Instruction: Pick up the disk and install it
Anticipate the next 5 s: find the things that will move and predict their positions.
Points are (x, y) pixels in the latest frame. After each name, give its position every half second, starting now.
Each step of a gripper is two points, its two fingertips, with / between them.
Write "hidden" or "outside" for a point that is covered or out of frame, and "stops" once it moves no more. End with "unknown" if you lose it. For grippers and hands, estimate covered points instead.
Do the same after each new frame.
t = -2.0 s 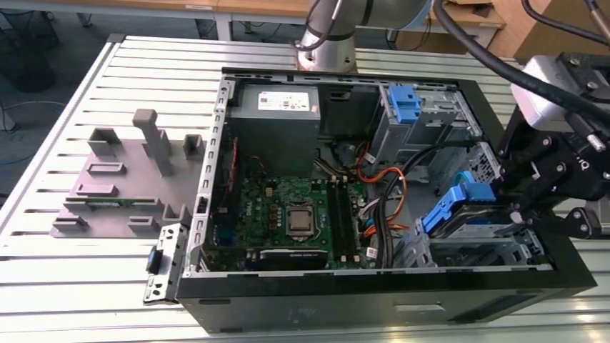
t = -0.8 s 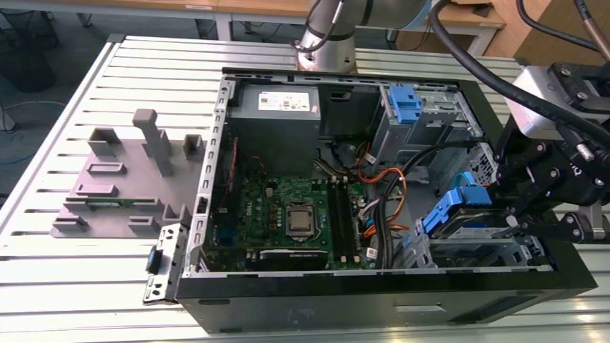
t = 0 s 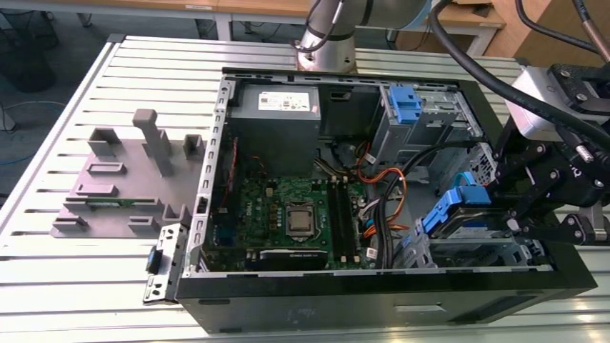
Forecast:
hard disk in blue caddy: (469, 217) (451, 239) (448, 243) stops
gripper: (481, 200)/(490, 227) (480, 197)/(491, 230) (479, 194)/(492, 233) (472, 198)/(484, 236) (469, 199)/(481, 237) (468, 200)/(480, 237) (469, 198)/(481, 236) stops

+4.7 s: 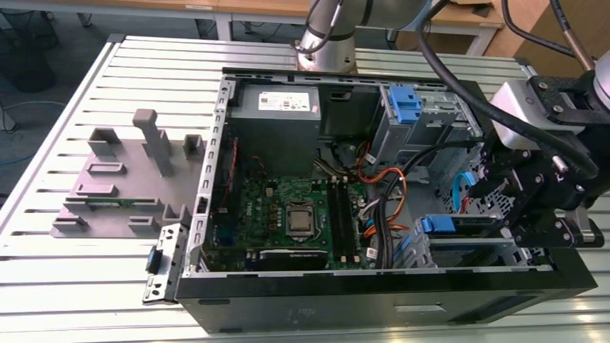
gripper: (471, 197)/(483, 234) (473, 194)/(485, 232) (473, 194)/(485, 232) (471, 190)/(484, 227) (467, 182)/(479, 218) (463, 176)/(475, 210) (466, 177)/(477, 212) (468, 180)/(479, 214) stops

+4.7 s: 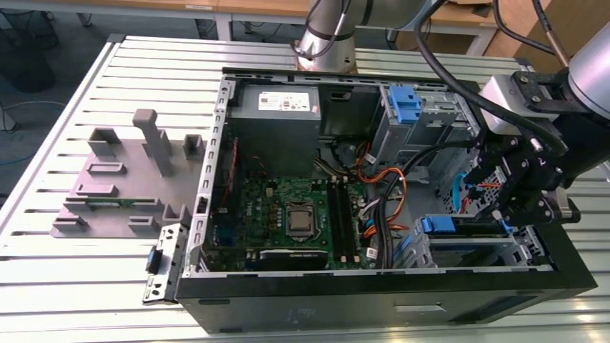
gripper: (466, 184)/(477, 218) (466, 185)/(477, 217) (467, 191)/(474, 211) (469, 198)/(471, 205) (470, 199)/(471, 204) (471, 203)/(472, 207) (472, 206)/(473, 210) stops

